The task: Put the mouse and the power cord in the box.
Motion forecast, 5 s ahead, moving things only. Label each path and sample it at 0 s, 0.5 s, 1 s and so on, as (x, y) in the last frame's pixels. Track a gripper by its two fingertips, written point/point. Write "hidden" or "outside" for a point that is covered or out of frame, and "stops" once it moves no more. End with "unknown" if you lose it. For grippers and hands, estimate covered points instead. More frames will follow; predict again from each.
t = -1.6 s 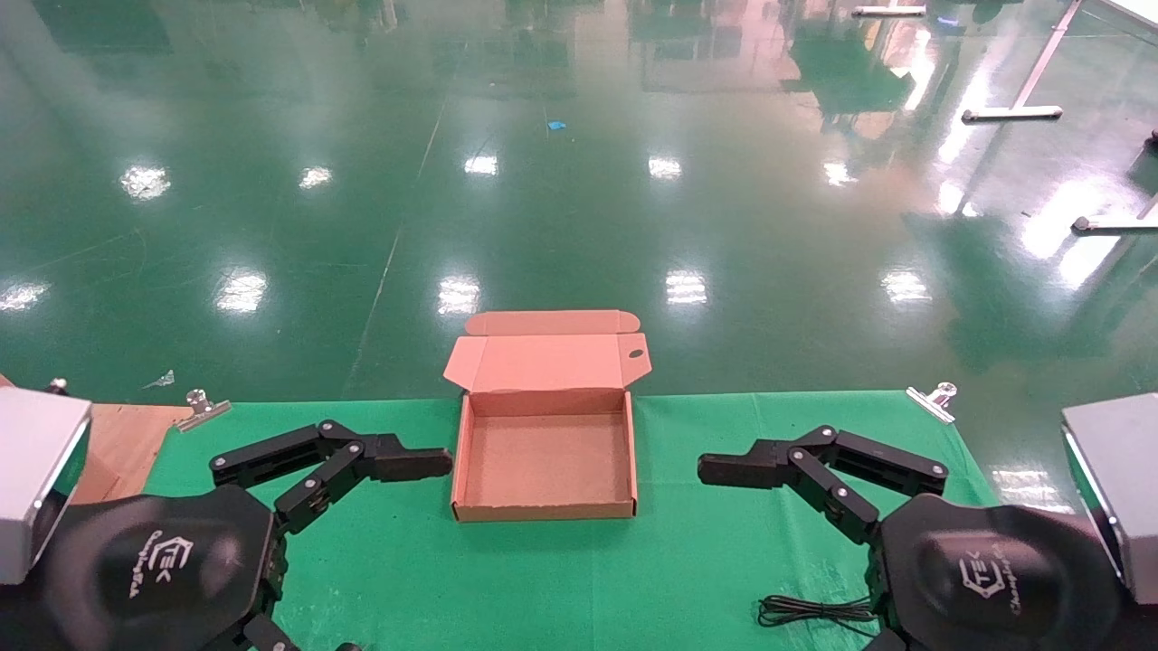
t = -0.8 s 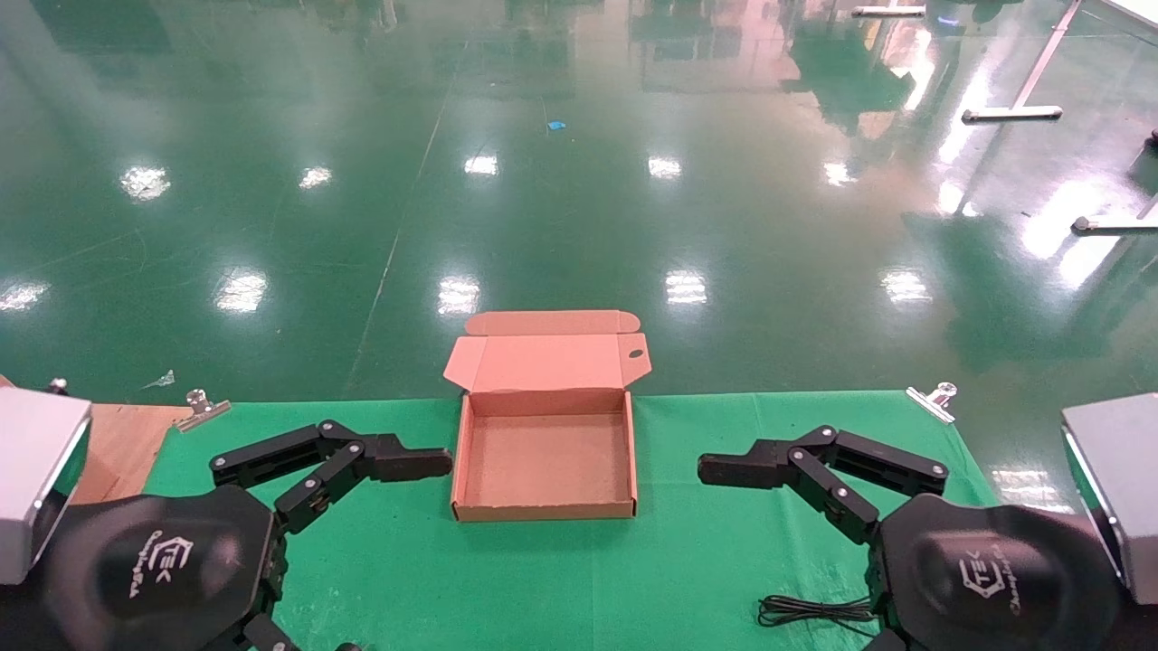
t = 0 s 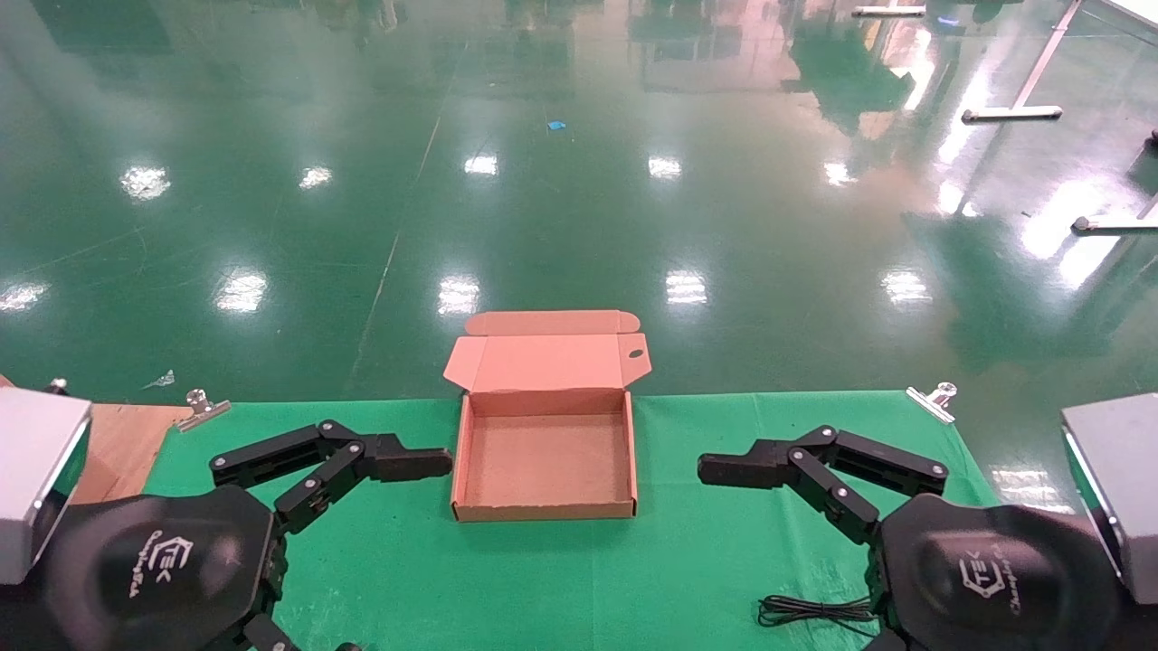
black wired mouse: hidden hidden (957, 609) (957, 609) (957, 609) (957, 609) (957, 609) (957, 609) (957, 610) (953, 611) (863, 571)
bundled black power cord: (299, 649) (299, 649) (299, 649) (299, 649) (299, 649) (299, 649) (299, 649) (299, 649) (298, 649) (293, 649) (299, 553)
robot's left gripper: (431, 649)/(435, 488) outside/(433, 534) outside/(397, 569) outside/(306, 615) outside/(266, 648) outside/(258, 645) outside/(261, 649) outside outside outside (280, 576)/(284, 560)
robot's right gripper: outside/(707, 527) outside/(725, 594) outside/(825, 568) outside/(830, 577) outside/(810, 584) (835, 629)/(809, 557) (840, 646)/(815, 571) (836, 637)/(814, 570) (828, 630)/(815, 587) (821, 620)/(817, 606) (775, 529)/(774, 523)

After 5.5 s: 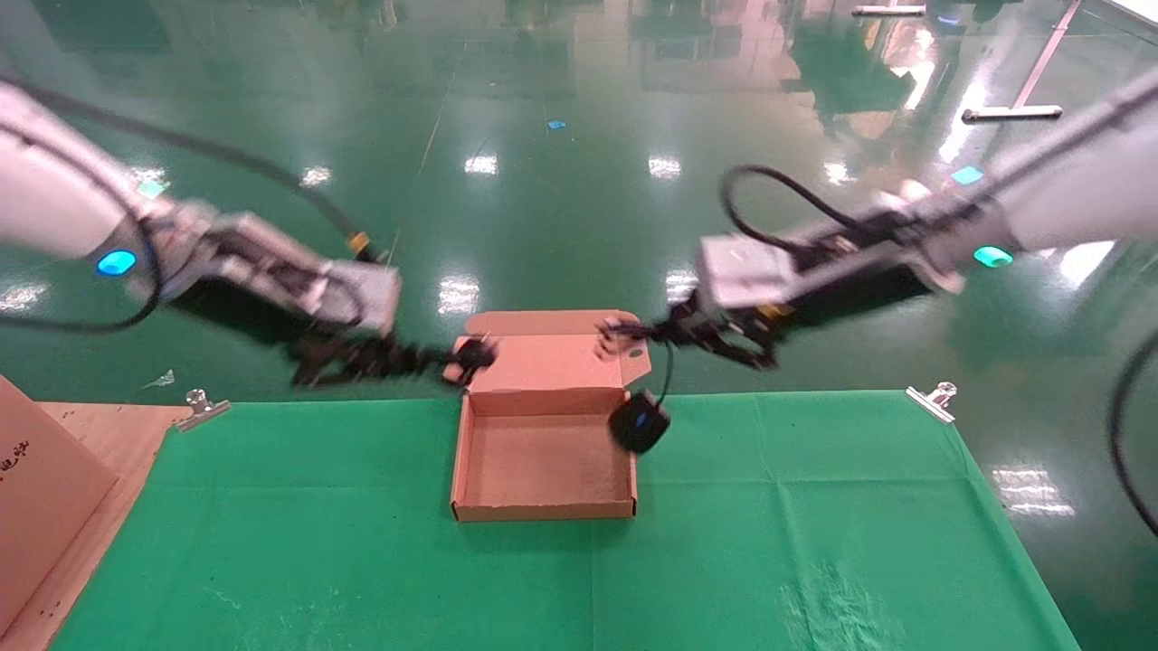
black wired mouse: (639, 421) (646, 336) (619, 382) (607, 379) (622, 427) (626, 421) (586, 418) (553, 449) (568, 473) (574, 477) (579, 483)
bundled black power cord: (416, 360) (454, 282) (487, 294) (539, 376) (539, 430) stops
robot's left gripper: (374, 398)/(378, 384) (425, 296)/(427, 283) (453, 313)/(456, 300) (506, 367)/(508, 356) (525, 424)/(527, 412) (529, 431)/(532, 414) (514, 410)/(516, 373) (455, 398)/(455, 340) (446, 399)/(445, 335) (446, 399)/(446, 334) (456, 404)/(453, 339)
robot's right gripper: (679, 366)/(678, 359) (624, 279)/(623, 273) (604, 291)/(604, 285) (608, 318)/(607, 312) (621, 348)/(620, 342) (614, 353)/(613, 347) (569, 339)/(568, 334) (537, 389)/(536, 384) (549, 419)/(548, 413) (550, 421)/(549, 407) (549, 441)/(546, 401)

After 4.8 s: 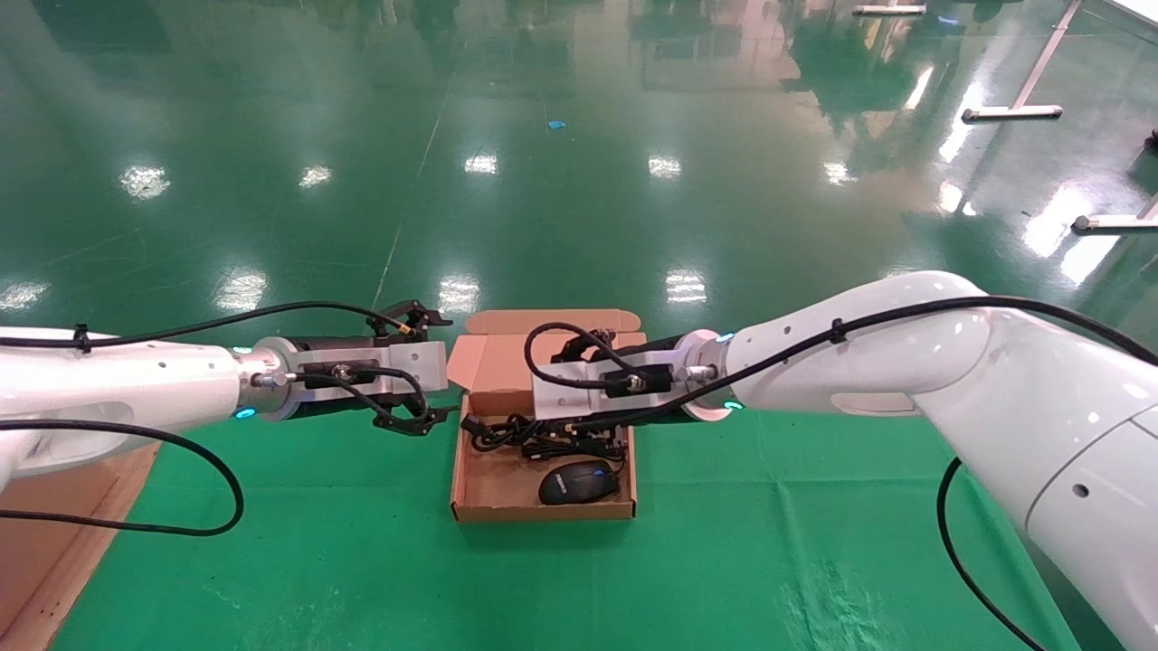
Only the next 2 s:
robot's left gripper: (448, 400)/(447, 335) (482, 415)/(471, 347) (511, 426)/(487, 352) (504, 451)/(477, 362) (460, 557)/(449, 426)
robot's right gripper: (551, 427)/(548, 400) (539, 475)/(541, 415) (534, 511)/(553, 430) (572, 534)/(596, 437) (659, 613)/(671, 475)

